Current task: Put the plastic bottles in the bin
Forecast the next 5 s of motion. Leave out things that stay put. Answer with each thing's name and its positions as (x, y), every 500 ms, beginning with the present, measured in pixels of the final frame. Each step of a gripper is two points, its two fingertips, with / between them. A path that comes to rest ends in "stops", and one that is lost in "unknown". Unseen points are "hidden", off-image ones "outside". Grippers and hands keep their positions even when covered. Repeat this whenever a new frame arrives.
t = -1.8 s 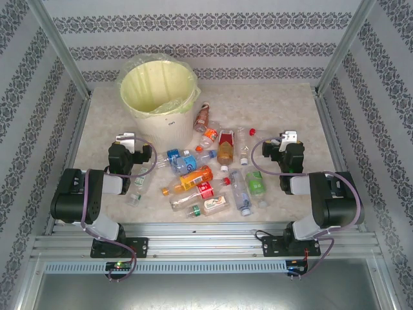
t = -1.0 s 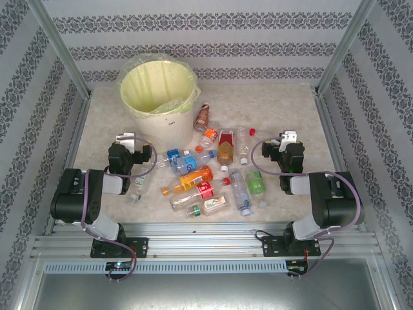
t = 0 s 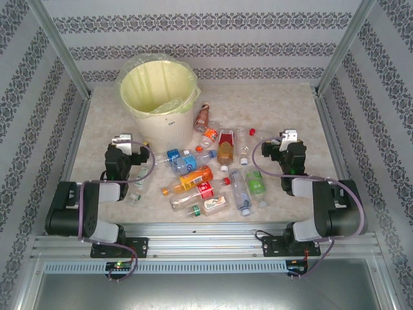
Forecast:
green-label bottle: (256, 185) (256, 185) (256, 185) (256, 185) (256, 185) (256, 185) (258, 184) (259, 181) (245, 168) (226, 159) (215, 163)
robot's left gripper: (121, 142)/(144, 143) (105, 134)/(129, 129) (132, 162)/(152, 155) (157, 166)/(173, 167) (159, 168)/(174, 169) (158, 167)/(174, 169) (157, 167)/(173, 168) (156, 167)/(172, 166) (163, 170)/(177, 164) (186, 165)/(202, 159) (201, 158)/(216, 153)
robot's right gripper: (268, 140)/(290, 140) (268, 130)/(292, 132) (268, 152)/(289, 159) (254, 183)/(271, 186) (257, 199)/(272, 202) (254, 202)/(267, 205) (254, 203)/(267, 205) (256, 202)/(264, 203) (246, 184)/(253, 185) (223, 184)/(229, 183) (215, 188)/(221, 187)

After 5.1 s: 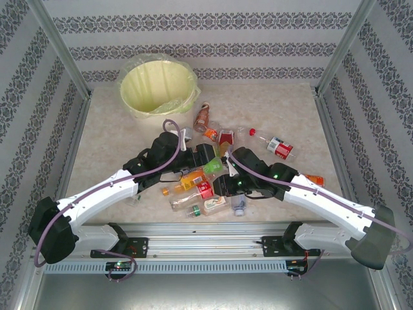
green-label bottle: (212, 164) (213, 163) (217, 150) (197, 114) (168, 79) (156, 79) hidden hidden hidden hidden hidden
robot's left gripper: (202, 157)/(215, 152) (204, 155)/(213, 152) (207, 142)/(215, 140) (190, 105)/(200, 103) (147, 67)/(157, 62) (143, 74)/(153, 71) (152, 90)/(162, 88) (160, 101)/(171, 101) (159, 107)/(173, 107) (157, 107)/(175, 107) (152, 96)/(172, 95)
robot's right gripper: (215, 188)/(221, 187) (215, 187)/(222, 186) (217, 179)/(236, 175) (237, 145)/(257, 137) (234, 140)/(255, 131) (242, 143)/(265, 135) (240, 148)/(264, 140) (242, 150)/(265, 142) (242, 151)/(266, 144) (244, 155)/(268, 149) (245, 159)/(268, 155)

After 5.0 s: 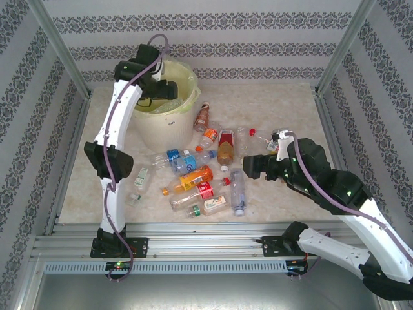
bluish clear bottle with white cap: (238, 191) (238, 191) (238, 191) (238, 191) (238, 191) (238, 191) (238, 191) (240, 190) (242, 177) (233, 168) (228, 164)
robot's left gripper: (152, 96)/(172, 96) (140, 83)/(165, 81) (147, 114)/(170, 110) (163, 154)/(181, 153) (183, 163)/(198, 163) (190, 163)/(206, 164) (192, 165)/(208, 165) (192, 165)/(209, 166) (197, 165)/(214, 166) (211, 162)/(225, 160) (214, 164)/(228, 158)
robot's right gripper: (245, 158)/(268, 155) (244, 170)/(266, 168) (243, 187)/(261, 187) (238, 205)/(253, 205) (238, 213)/(251, 214) (236, 214)/(248, 215) (235, 214)/(246, 215) (237, 213)/(245, 214) (241, 201)/(249, 202) (233, 193)/(240, 193) (226, 189)/(232, 189)

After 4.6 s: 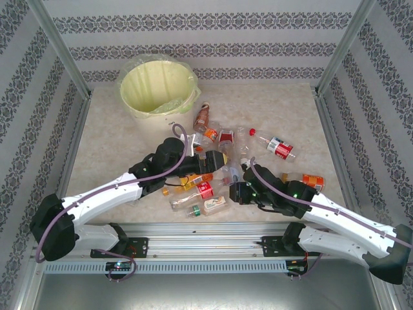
bluish clear bottle with white cap: (231, 166) (227, 164) (224, 162) (222, 160) (214, 144) (198, 120) (174, 97) (150, 75) (152, 88) hidden hidden
robot's left gripper: (211, 163)/(226, 160) (214, 164)/(229, 158) (218, 163)/(228, 156) (220, 161)/(226, 157) (221, 149)/(229, 147) (192, 114)/(202, 111) (159, 82)/(169, 76) (144, 76)/(155, 71) (149, 90)/(160, 85) (151, 109)/(165, 104) (149, 101)/(170, 94)
robot's right gripper: (231, 191)/(238, 191) (225, 189)/(231, 189) (223, 189)/(229, 189) (222, 189)/(230, 189) (219, 174)/(239, 170) (226, 157)/(247, 151) (234, 152)/(255, 144) (236, 154)/(257, 146) (235, 158)/(256, 150) (233, 159)/(254, 151) (231, 159)/(253, 152)

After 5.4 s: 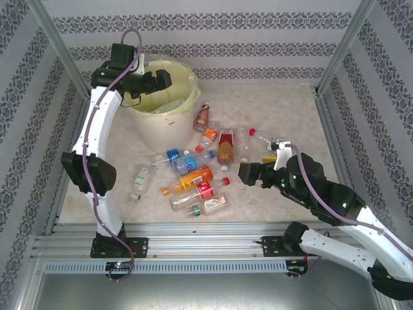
white-label bottle with green neck band: (209, 207) (209, 207) (209, 207) (209, 207) (209, 207) (209, 207) (209, 207) (210, 207) (209, 207) (221, 170) (211, 118)
robot's left gripper: (147, 90)/(168, 83) (133, 90)/(156, 86) (154, 140)/(177, 148) (184, 178)/(201, 192) (200, 197)/(213, 211) (201, 201)/(214, 215) (201, 201)/(214, 214) (203, 202)/(214, 215) (205, 203)/(215, 213) (219, 178)/(230, 185) (207, 116)/(219, 119)
robot's right gripper: (240, 164)/(261, 160) (242, 167)/(265, 164) (233, 183)/(254, 178) (235, 195)/(253, 188) (238, 195)/(257, 188) (240, 195)/(259, 189) (240, 196)/(260, 190) (242, 196)/(261, 190) (244, 196)/(263, 190) (253, 182)/(268, 175) (254, 162)/(270, 152)

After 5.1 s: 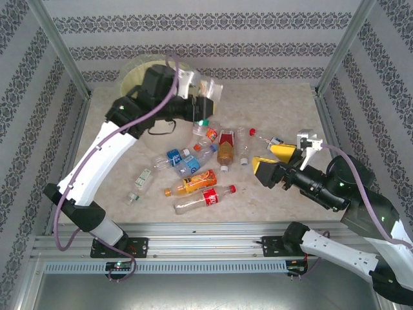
white-label bottle with green neck band: (206, 105) (165, 66) (164, 76) (162, 87) hidden hidden hidden hidden hidden hidden hidden
robot's left gripper: (201, 105)/(213, 107) (159, 67)/(171, 63) (157, 78)/(169, 75) (157, 91)/(170, 89) (158, 101)/(172, 100) (155, 100)/(176, 98) (152, 92)/(173, 90) (135, 89)/(160, 88) (146, 144)/(168, 150) (178, 169)/(198, 184) (192, 184)/(207, 199)
robot's right gripper: (253, 158)/(270, 148) (250, 155)/(268, 145) (253, 159)/(271, 151) (251, 161)/(270, 153) (249, 163)/(268, 156) (249, 164)/(268, 157) (250, 168)/(269, 161) (249, 171)/(269, 165) (246, 179)/(266, 174) (248, 186)/(269, 182) (251, 191)/(273, 189)

